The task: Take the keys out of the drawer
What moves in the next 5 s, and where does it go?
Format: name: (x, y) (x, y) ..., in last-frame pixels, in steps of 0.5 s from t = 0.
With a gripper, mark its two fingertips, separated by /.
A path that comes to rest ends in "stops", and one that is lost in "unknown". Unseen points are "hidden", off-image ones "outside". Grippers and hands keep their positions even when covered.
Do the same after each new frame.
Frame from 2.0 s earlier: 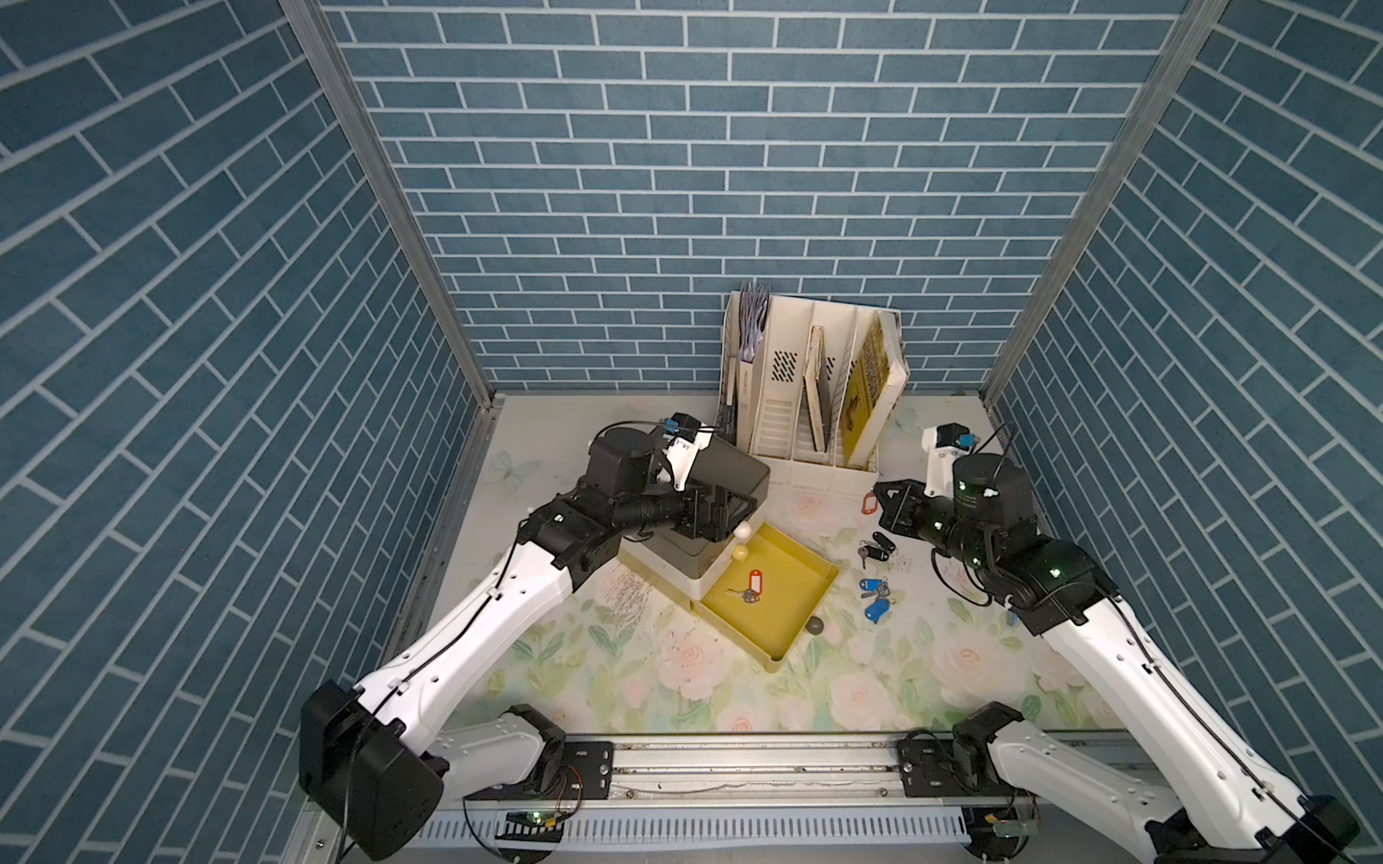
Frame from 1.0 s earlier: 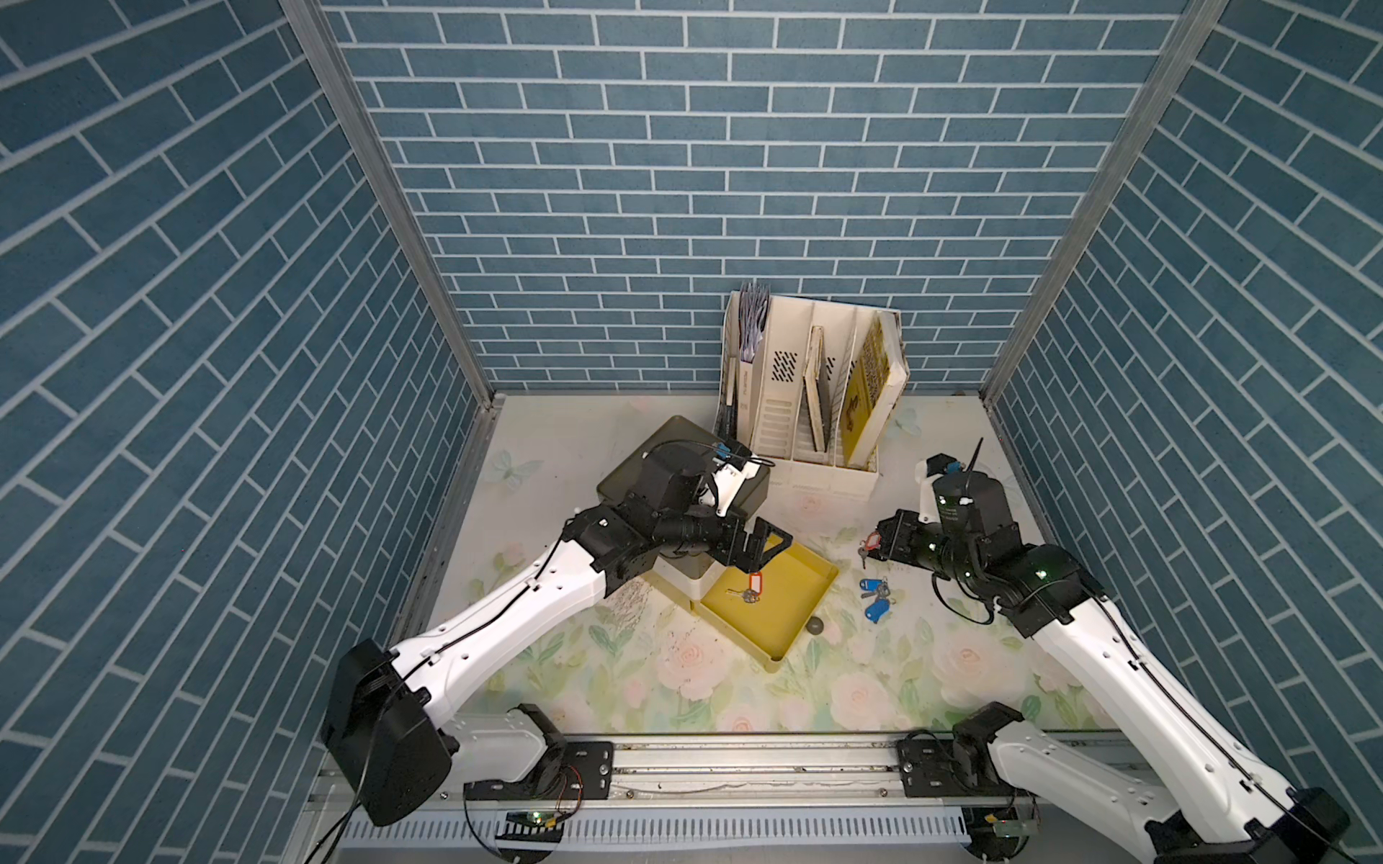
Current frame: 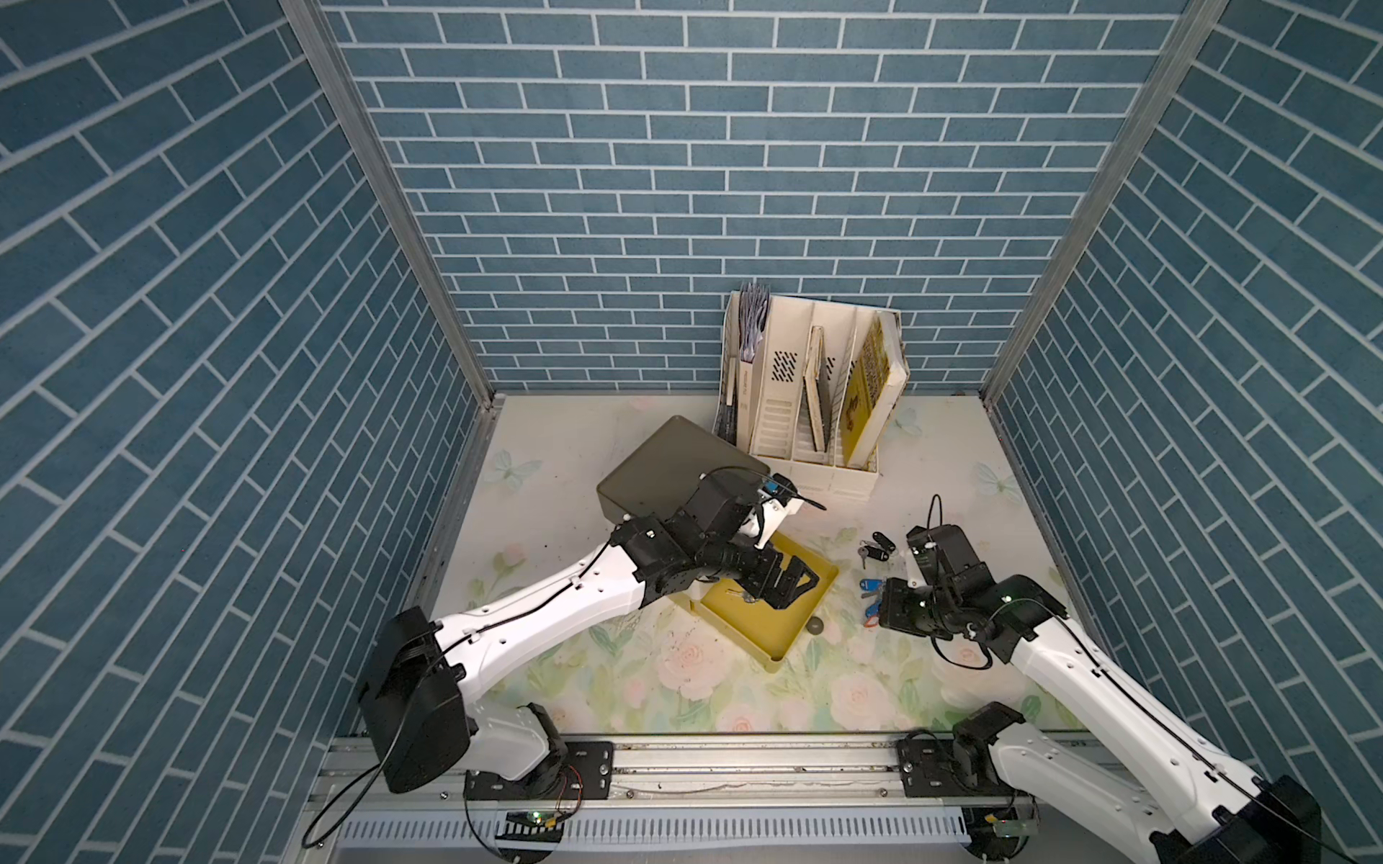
key with red-framed tag: (871, 620) (873, 632) (876, 645) stops
robot's left gripper: (773, 548)/(816, 581) (780, 557)/(823, 593) (781, 560)/(824, 596) (780, 560)/(824, 596) (780, 559)/(823, 596) (780, 560)/(823, 596) (780, 559)/(823, 595) (778, 554)/(822, 591) (732, 484)/(787, 512) (674, 485)/(731, 499) (674, 501)/(728, 513)
robot's right gripper: (878, 608)/(878, 608) (874, 631)/(874, 631) (879, 635)/(879, 635) (887, 631)/(887, 631) (891, 629)/(891, 629) (884, 625)/(899, 634) (876, 618)/(907, 636) (876, 577)/(906, 595) (847, 542)/(870, 553) (780, 562)/(802, 567) (751, 575)/(769, 572)

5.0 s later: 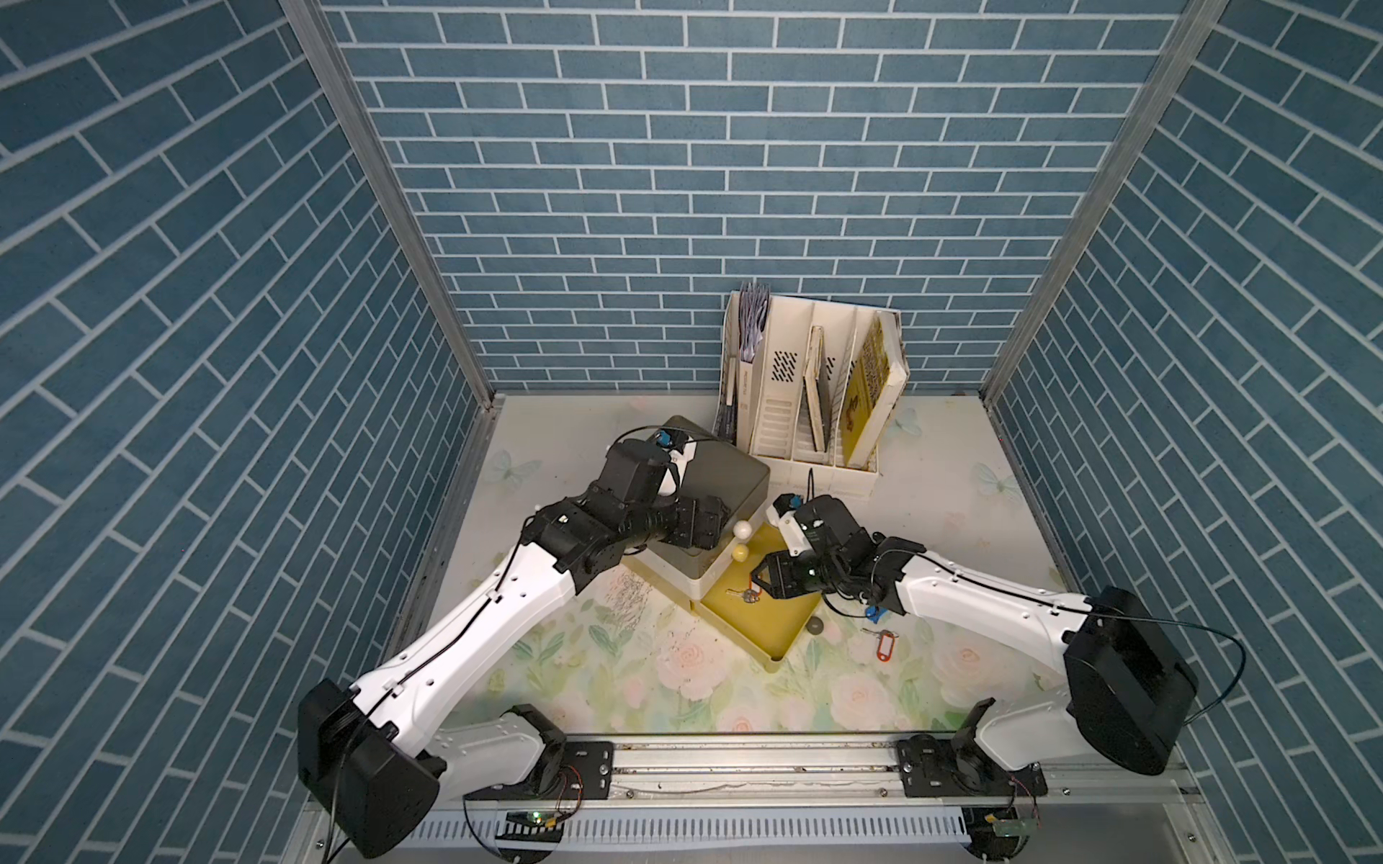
robot's right gripper: (751, 575)/(768, 572) (742, 602)/(761, 593) (743, 601)/(761, 593) (751, 603)/(764, 597) (761, 584)/(761, 584) (747, 575)/(747, 575) (758, 582)/(758, 582) (773, 577)/(773, 577) (775, 567)/(775, 567) (770, 571)/(787, 569) (767, 591)/(784, 586)

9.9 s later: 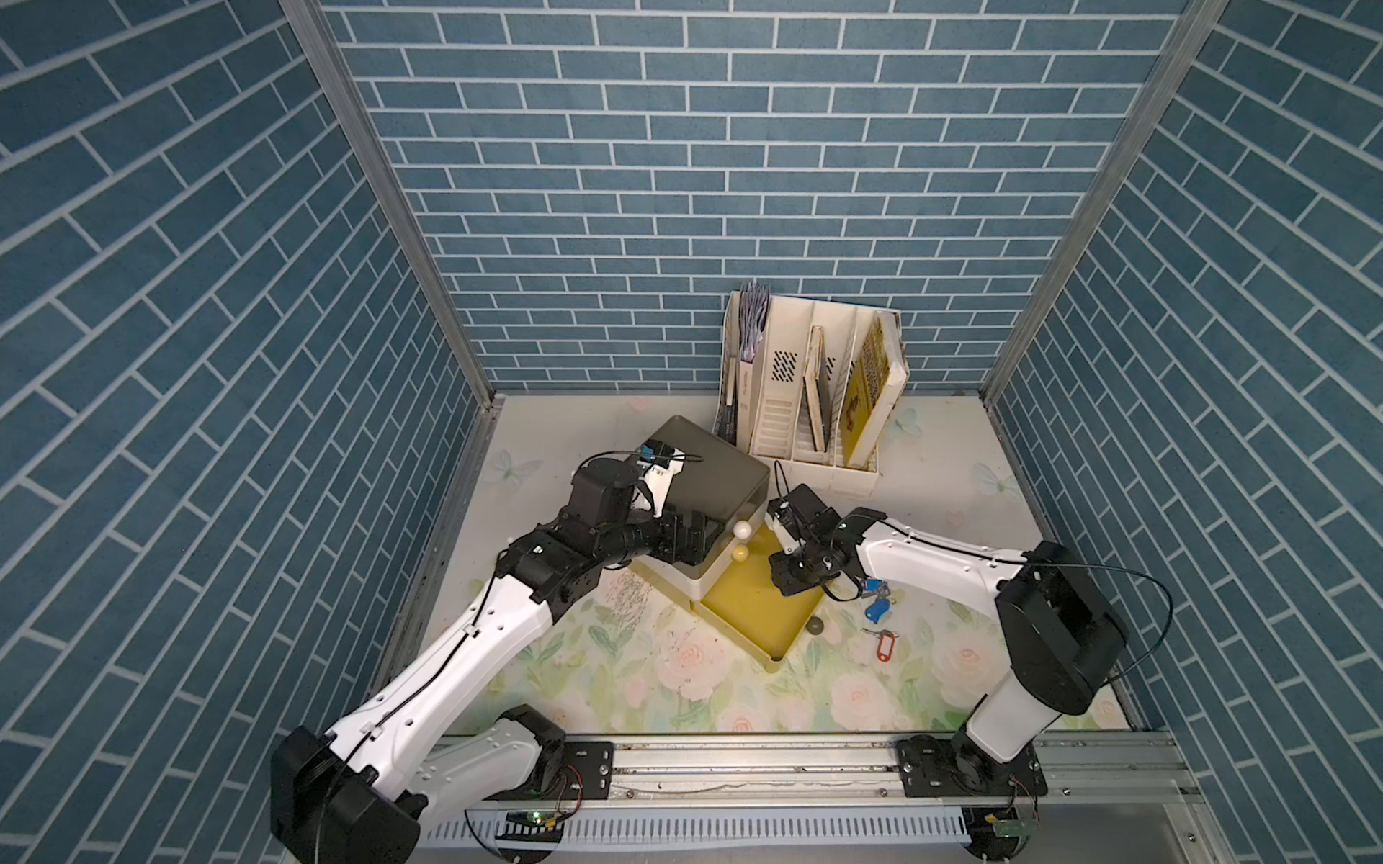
key with red tag: hidden hidden hidden hidden (785, 518) (789, 486) (826, 480) (859, 508) (882, 555) (887, 600) (881, 644)
robot's left gripper: (676, 509)/(724, 524) (676, 508)/(724, 524) (676, 508)/(724, 525) (683, 509)/(729, 529) (699, 498)/(740, 529) (716, 477)/(757, 510) (737, 465)/(776, 501) (769, 483)/(810, 522) (775, 504)/(821, 540) (788, 532)/(835, 569) (788, 560)/(834, 599)
robot's right gripper: (773, 579)/(787, 575) (776, 578)/(787, 575) (780, 573)/(780, 573) (780, 535)/(780, 535) (785, 503)/(785, 503) (794, 469)/(794, 469) (830, 462)/(830, 462) (868, 484)/(868, 484) (893, 537)/(893, 537) (891, 591)/(891, 591) (882, 631)/(882, 631)

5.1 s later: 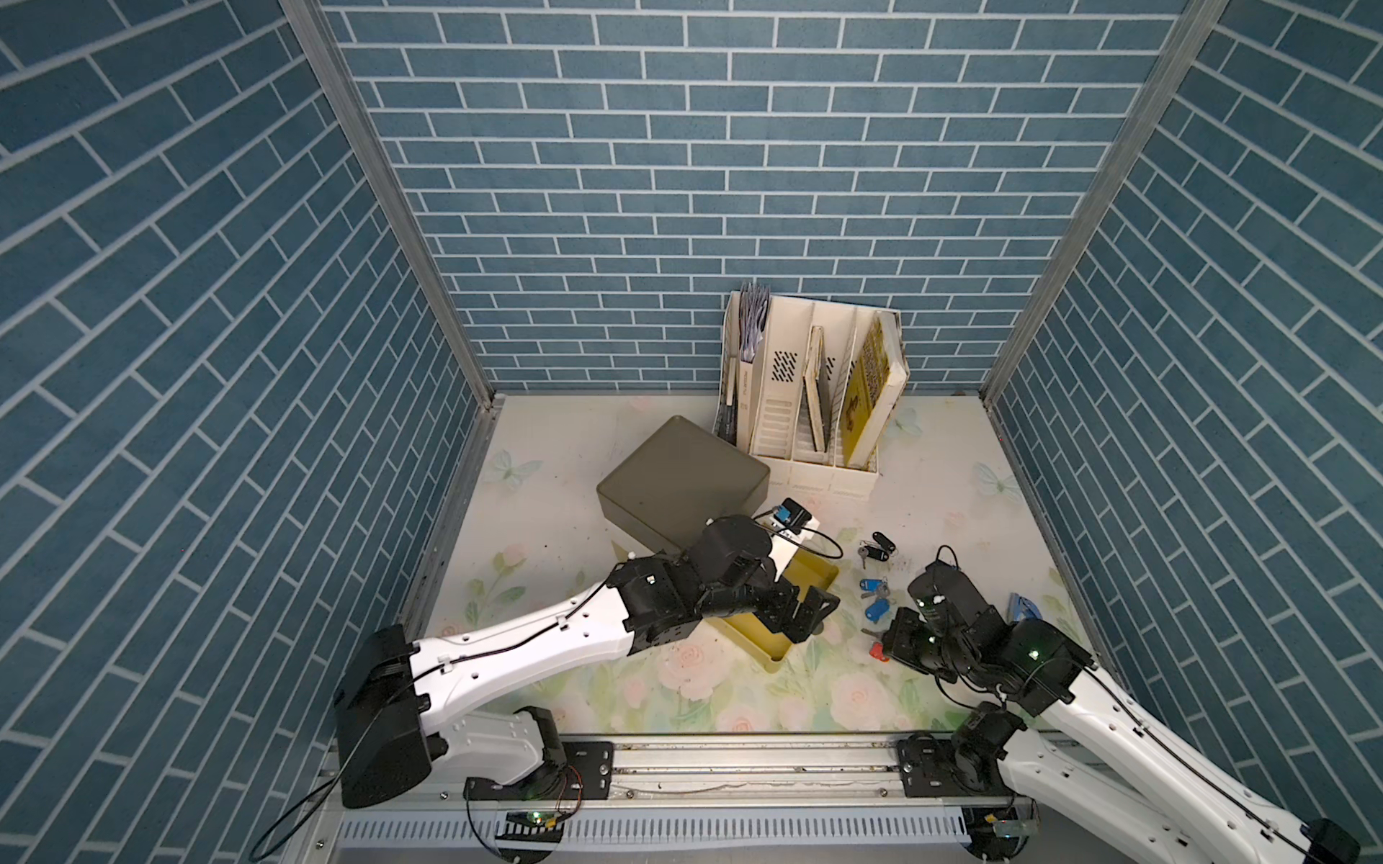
robot's left gripper: (790, 563)/(837, 603) (795, 570)/(842, 612) (798, 575)/(843, 617) (800, 574)/(845, 617) (805, 573)/(849, 617) (810, 574)/(855, 618) (812, 571)/(857, 615) (785, 523)/(838, 565) (713, 490)/(765, 509) (693, 498)/(742, 507) (695, 494)/(742, 502)
robot's right gripper: (882, 638)/(882, 638) (877, 660)/(877, 660) (875, 659)/(875, 659) (891, 659)/(891, 659) (899, 655)/(899, 655) (901, 657)/(903, 658) (892, 644)/(912, 658) (856, 610)/(876, 620) (831, 614)/(848, 623) (820, 625)/(836, 634) (812, 621)/(828, 630)

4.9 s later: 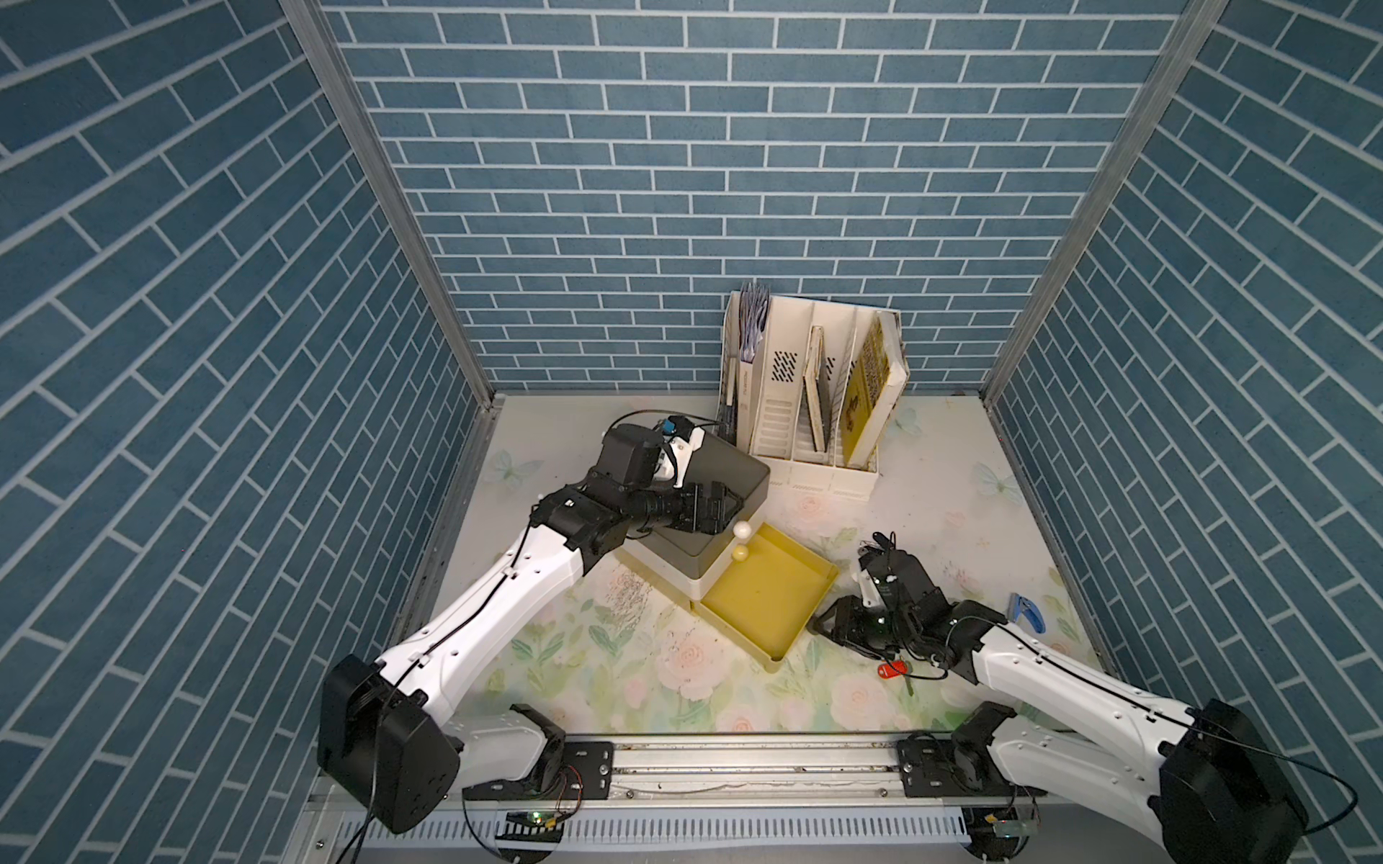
yellow drawer: (765, 592) (761, 588) (746, 578) (731, 568) (725, 563) (724, 562) (719, 559) (706, 551) (696, 544) stops
robot's left gripper: (694, 495)/(742, 503) (695, 494)/(742, 502) (695, 494)/(742, 503) (695, 494)/(741, 503) (694, 494)/(741, 504) (694, 495)/(740, 505) (693, 495)/(740, 506) (693, 495)/(740, 506) (692, 495)/(739, 506) (676, 474)/(727, 485) (566, 481)/(631, 477)
robot's right gripper: (813, 623)/(829, 632) (805, 618)/(822, 626) (793, 603)/(809, 611) (774, 579)/(789, 587) (761, 564)/(776, 571) (783, 570)/(794, 574) (770, 566)/(780, 571) (759, 560)/(769, 565) (746, 554)/(756, 560) (795, 529)/(809, 536) (900, 501)/(925, 505)

